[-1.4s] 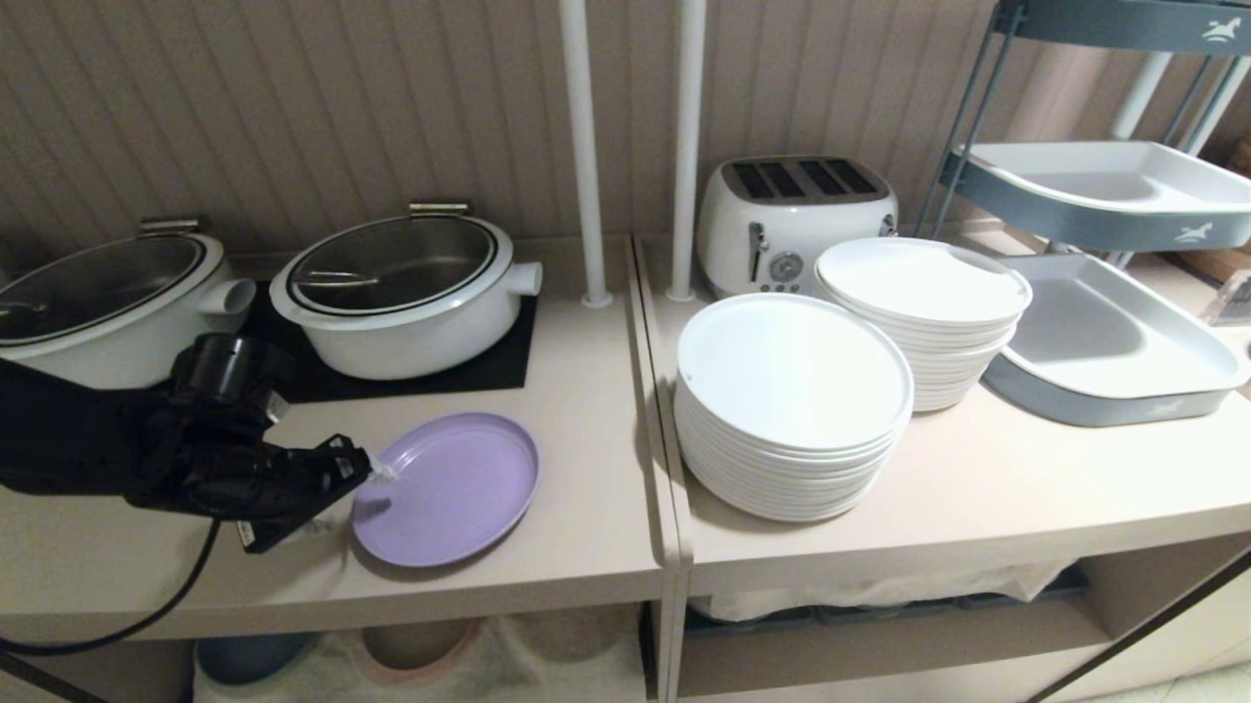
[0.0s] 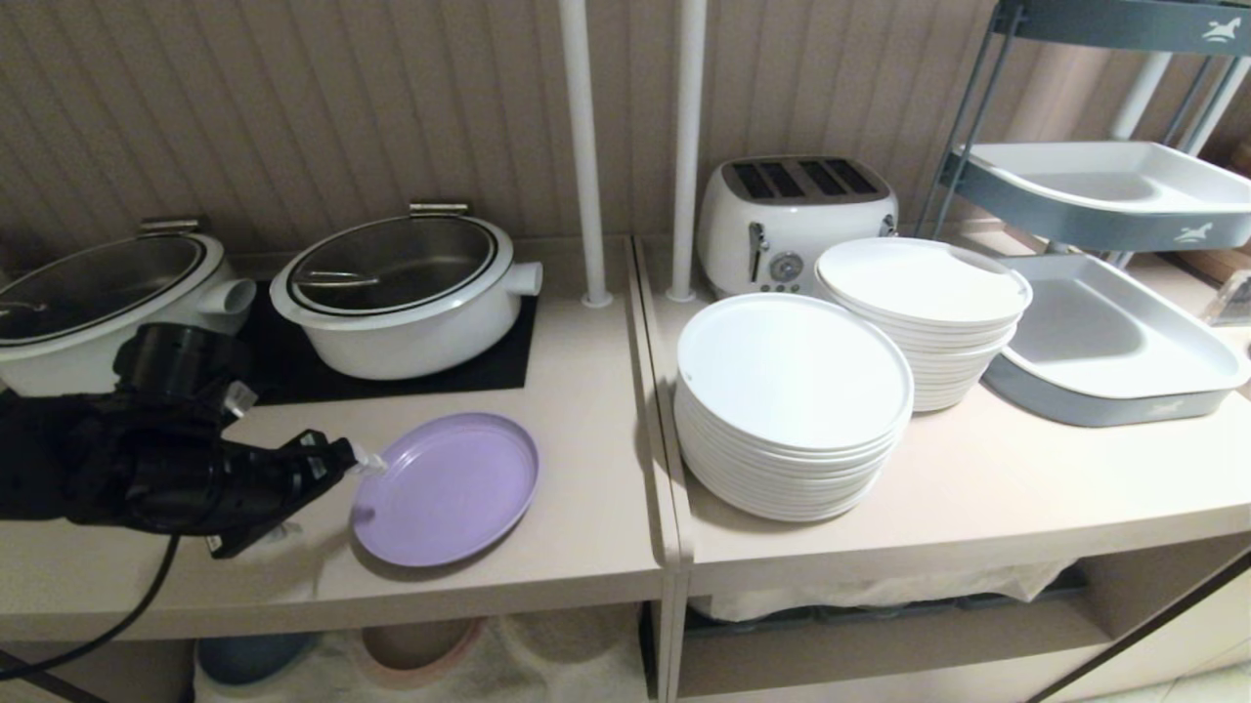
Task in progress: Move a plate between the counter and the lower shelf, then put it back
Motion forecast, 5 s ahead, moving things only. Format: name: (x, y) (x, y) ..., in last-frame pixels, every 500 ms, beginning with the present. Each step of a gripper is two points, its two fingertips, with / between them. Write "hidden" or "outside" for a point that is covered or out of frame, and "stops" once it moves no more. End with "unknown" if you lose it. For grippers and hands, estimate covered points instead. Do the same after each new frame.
robot's left gripper: (298, 531)/(383, 469) (288, 537)/(376, 471) (275, 552)/(362, 488) (291, 550)/(297, 546) (251, 610)/(254, 608) (196, 673)/(199, 672) outside outside outside outside outside

